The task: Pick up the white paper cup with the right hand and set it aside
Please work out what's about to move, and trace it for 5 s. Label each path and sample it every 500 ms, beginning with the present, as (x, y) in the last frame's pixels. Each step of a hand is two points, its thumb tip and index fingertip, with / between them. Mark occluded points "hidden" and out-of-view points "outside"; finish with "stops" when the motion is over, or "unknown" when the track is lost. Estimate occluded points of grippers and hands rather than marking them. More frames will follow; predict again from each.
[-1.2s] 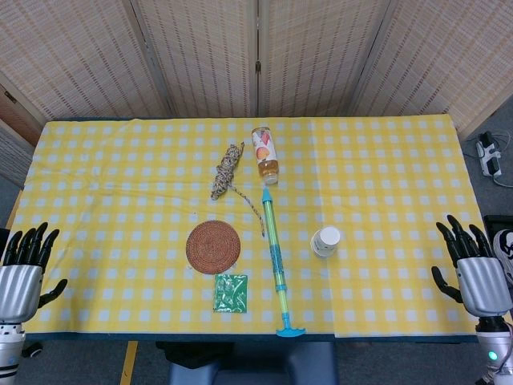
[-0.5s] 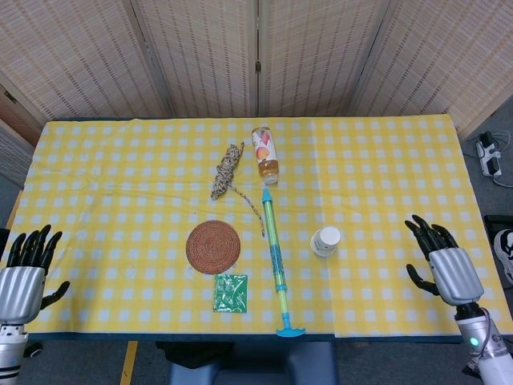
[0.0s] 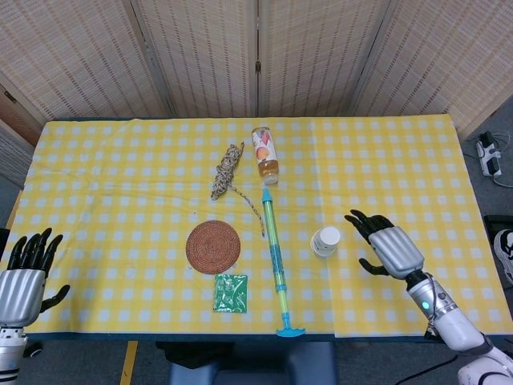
white paper cup: (325, 241) (325, 241) (325, 241) (325, 241) (326, 239) (329, 233) (346, 227) (363, 234) (358, 239) (354, 239) (353, 239)
left robot hand: (68, 286)/(62, 236) (69, 288)/(62, 237) (68, 288)/(62, 238) (67, 289)/(61, 238) (68, 289)/(61, 238) (68, 288)/(62, 238) (71, 287)/(65, 237) (75, 288)/(70, 237) stops
right robot hand: (360, 260)/(345, 217) (346, 254)/(329, 218) (339, 251)/(323, 220) (334, 248)/(320, 223) (333, 246)/(322, 225) (337, 241)/(327, 219) (355, 236)/(346, 212) (372, 241)/(364, 218) (367, 245)/(360, 223) (363, 246)/(355, 221) (371, 246)/(363, 208)

